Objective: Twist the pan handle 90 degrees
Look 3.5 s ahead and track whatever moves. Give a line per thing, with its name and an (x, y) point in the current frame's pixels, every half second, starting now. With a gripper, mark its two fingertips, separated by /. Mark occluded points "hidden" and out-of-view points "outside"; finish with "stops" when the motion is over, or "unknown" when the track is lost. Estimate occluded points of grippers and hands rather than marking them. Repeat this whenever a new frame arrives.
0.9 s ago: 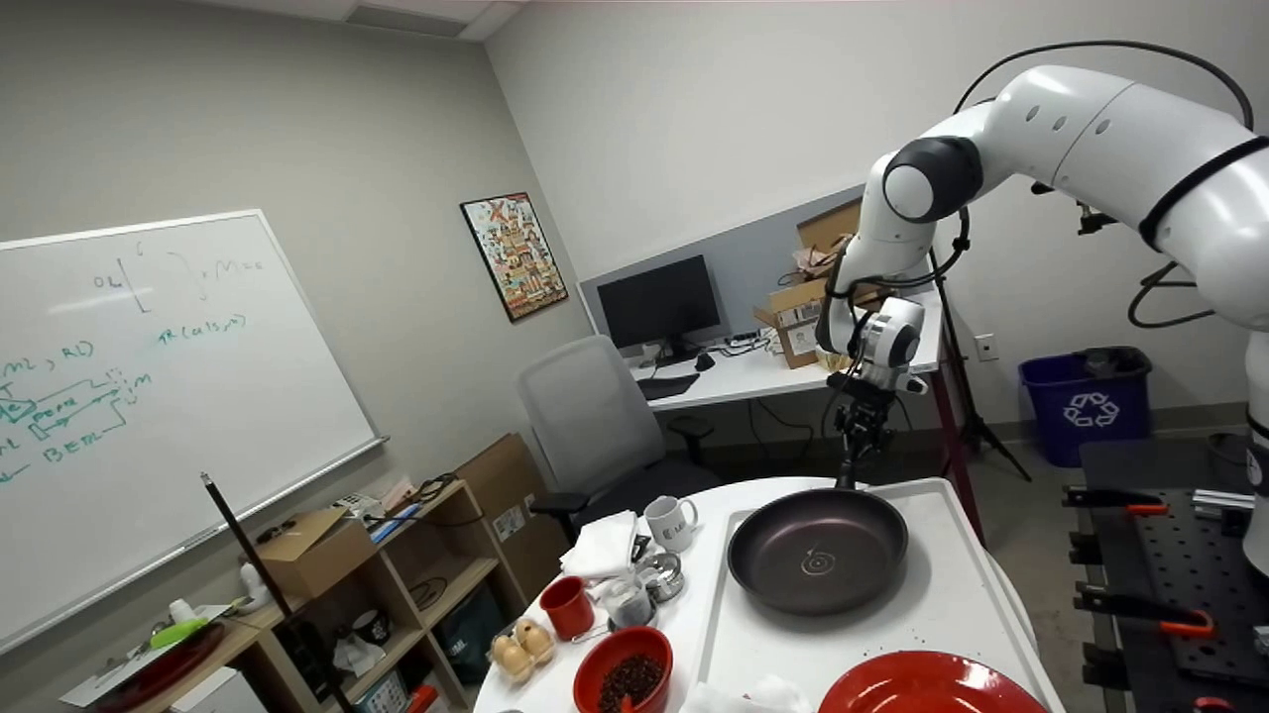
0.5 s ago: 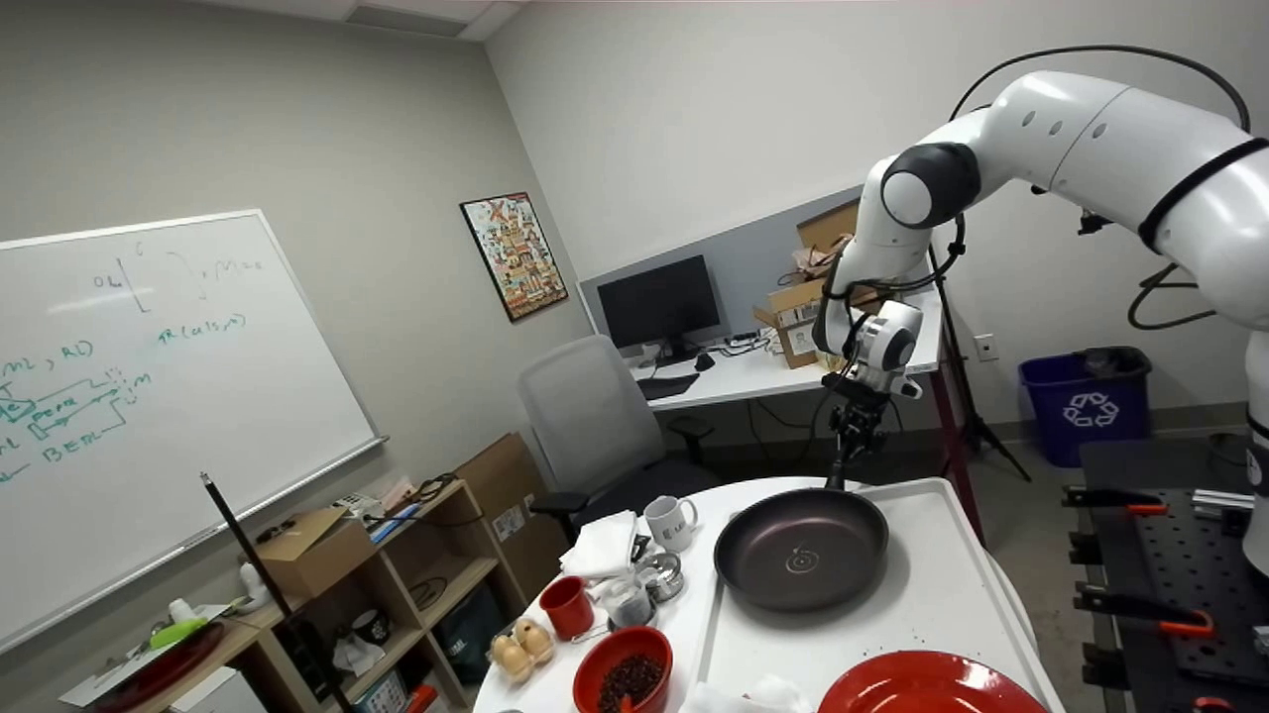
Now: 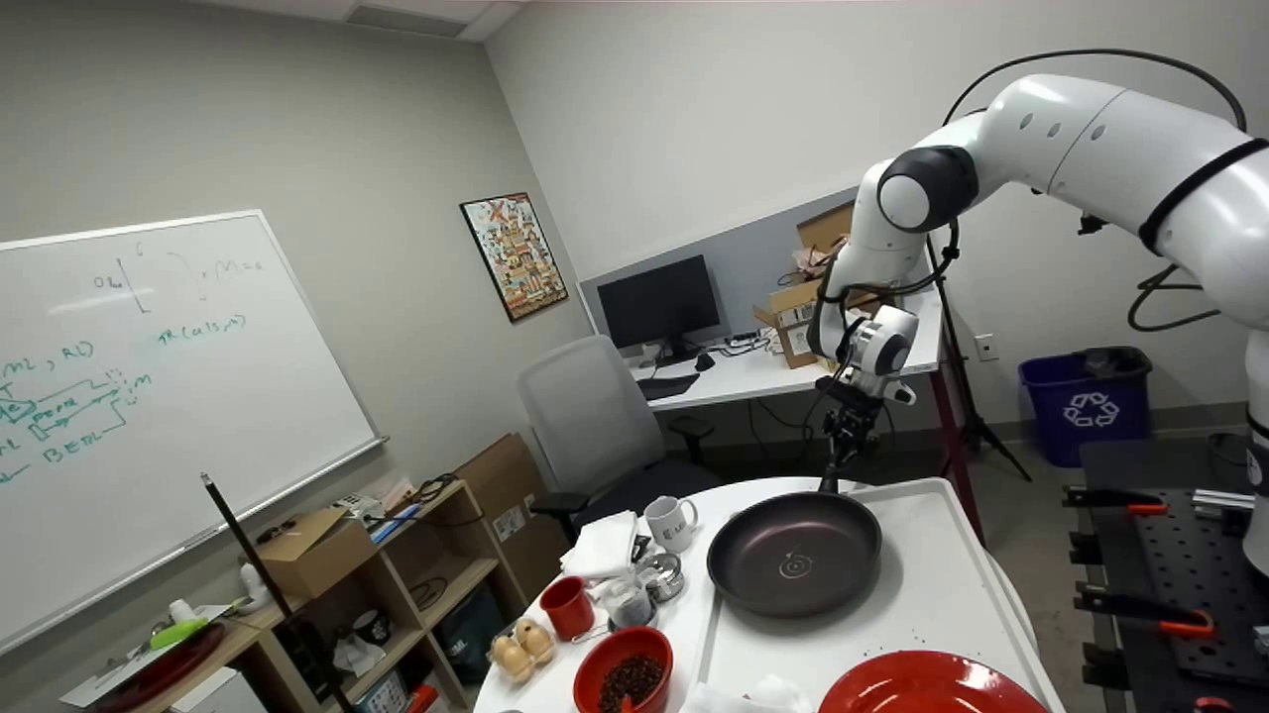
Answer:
gripper: (846, 465)/(835, 458) (845, 465)/(834, 458) (847, 462)/(825, 445) (850, 457)/(823, 436) (861, 448)/(832, 427) (885, 425)/(853, 403) (917, 411)/(878, 392) (943, 418)/(899, 409)

